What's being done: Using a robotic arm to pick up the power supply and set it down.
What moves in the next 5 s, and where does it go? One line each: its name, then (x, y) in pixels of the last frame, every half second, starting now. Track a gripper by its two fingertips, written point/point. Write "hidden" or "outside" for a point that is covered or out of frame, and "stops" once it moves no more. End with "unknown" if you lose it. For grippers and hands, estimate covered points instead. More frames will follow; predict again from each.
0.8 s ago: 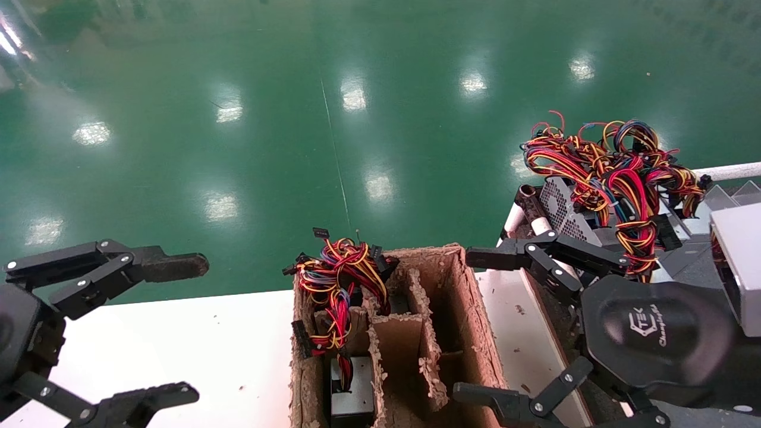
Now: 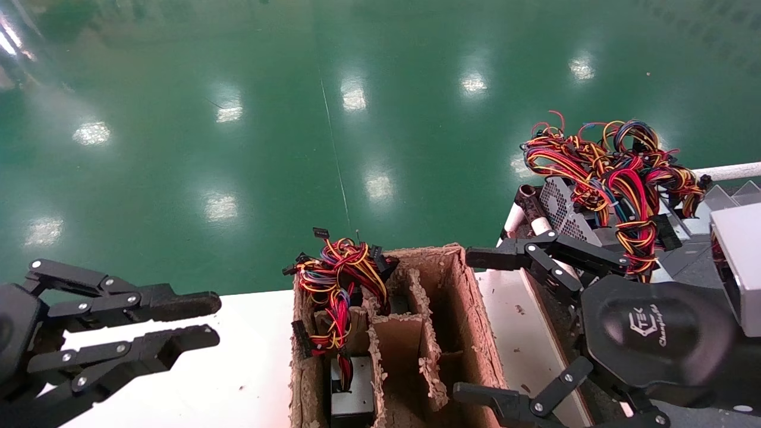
grey power supply with colored wires: (347, 377) (347, 377) (347, 377) (347, 377) (347, 377) (346, 377) (346, 357) (347, 323) hidden hidden hidden
robot's left gripper: (181, 355)/(185, 310) (185, 338)/(186, 326) (184, 342)/(186, 322) (176, 370)/(183, 299) (155, 407)/(172, 275) (144, 423)/(165, 267) stops
robot's right gripper: (458, 388)/(466, 283) (435, 377)/(447, 288) (378, 373)/(397, 308) (338, 367)/(363, 316) (323, 354)/(345, 319) (326, 340)/(336, 325) (326, 330)/(330, 325) (342, 248)/(345, 244) (484, 44)/(487, 41) outside outside

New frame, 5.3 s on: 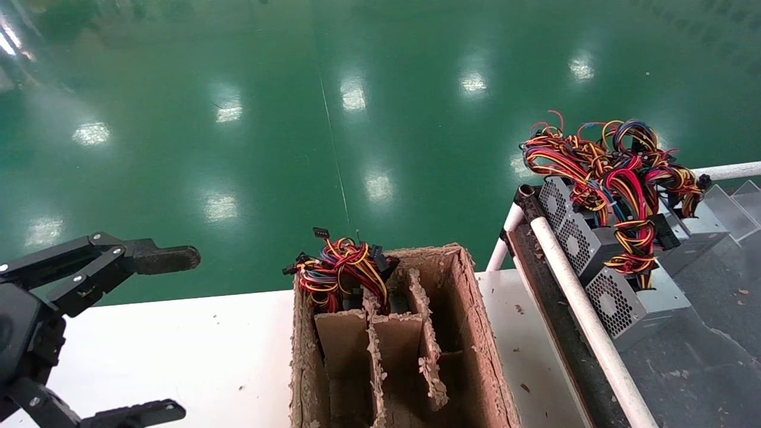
grey power supply with colored wires: hidden (728, 303) (699, 259) (710, 268) (719, 275) (714, 272) (698, 261) (681, 266) (667, 275) stops
robot's right gripper: outside outside (726, 176)/(729, 173) (748, 188)/(751, 186) outside outside (732, 198)/(735, 194) (721, 201)/(724, 197) (704, 191)/(714, 180) (644, 208)/(661, 179) (583, 249)/(601, 197)

